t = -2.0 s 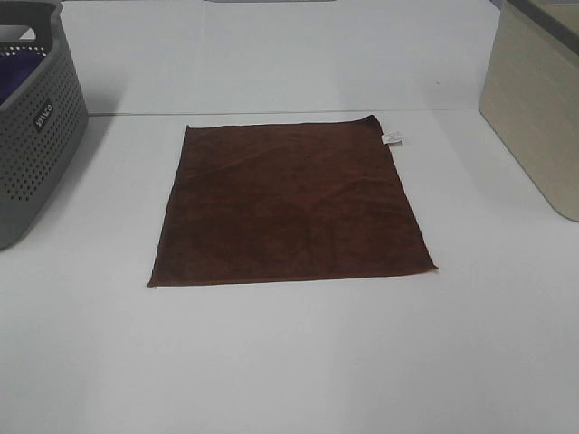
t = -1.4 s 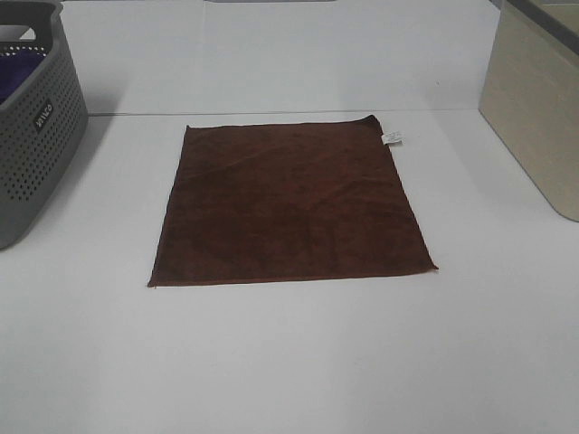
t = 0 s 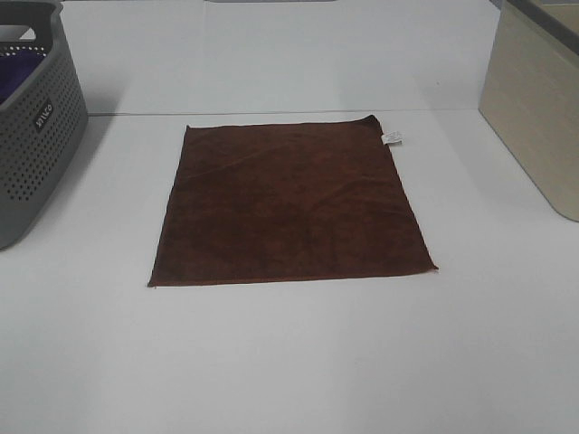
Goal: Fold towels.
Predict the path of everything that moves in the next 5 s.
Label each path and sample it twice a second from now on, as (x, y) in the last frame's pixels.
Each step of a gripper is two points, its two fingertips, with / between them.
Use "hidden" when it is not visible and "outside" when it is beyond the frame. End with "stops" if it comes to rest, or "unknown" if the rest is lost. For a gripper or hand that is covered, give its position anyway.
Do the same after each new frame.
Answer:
left gripper: outside outside outside outside outside outside outside outside (28, 211)/(0, 240) (99, 239)/(38, 266) (166, 224)/(120, 257)
right gripper: outside outside outside outside outside outside outside outside (512, 203)/(577, 219) (463, 206)/(523, 222) (435, 215)/(477, 238)

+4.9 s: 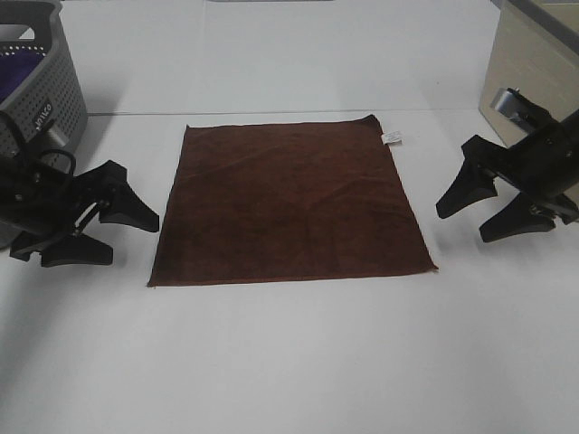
brown towel: (289, 204) (292, 203) (291, 196) (285, 211) (280, 229) (276, 220) (275, 194) (275, 200) stops
left gripper: (158, 223)/(112, 257) (213, 228)/(172, 258) (211, 244)/(195, 259) (190, 275)/(185, 285) (170, 293)/(164, 304) (168, 244)/(160, 253) (176, 160)/(172, 166) (187, 169)/(179, 175) (206, 172)/(148, 187) (184, 187)/(122, 194) (205, 186)/(155, 201)
right gripper: (439, 212)/(482, 236) (407, 229)/(447, 253) (398, 237)/(415, 248) (396, 256)/(404, 261) (400, 269)/(408, 276) (393, 223)/(400, 229) (372, 139)/(378, 144) (370, 157)/(386, 168) (363, 159)/(401, 179) (384, 167)/(427, 181) (385, 168)/(428, 182)

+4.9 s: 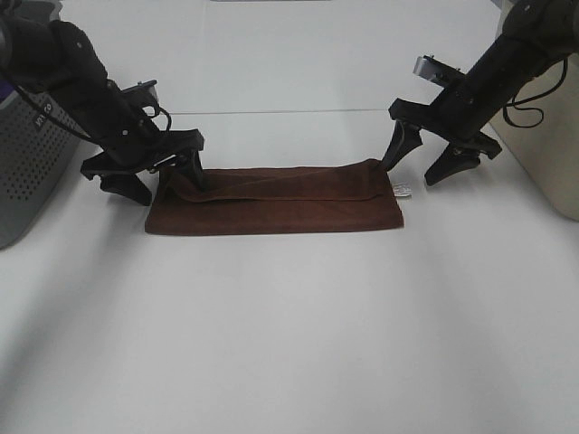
left gripper: (201, 187)/(149, 203) (232, 178)/(196, 189) (264, 169)/(243, 175) (293, 157)/(285, 159) (299, 105)/(261, 122) (264, 55)/(212, 80) (220, 37)/(168, 55) (196, 34)/(141, 41) outside outside outside
right gripper: (385, 168)/(428, 182) (385, 168)/(428, 182) (385, 168)/(428, 182) (383, 167)/(426, 182) (360, 149)/(398, 174) (300, 126)/(330, 158) (267, 124)/(295, 156) (269, 136)/(299, 165) (328, 131)/(371, 146) (412, 119)/(470, 125) (496, 191)/(568, 189)

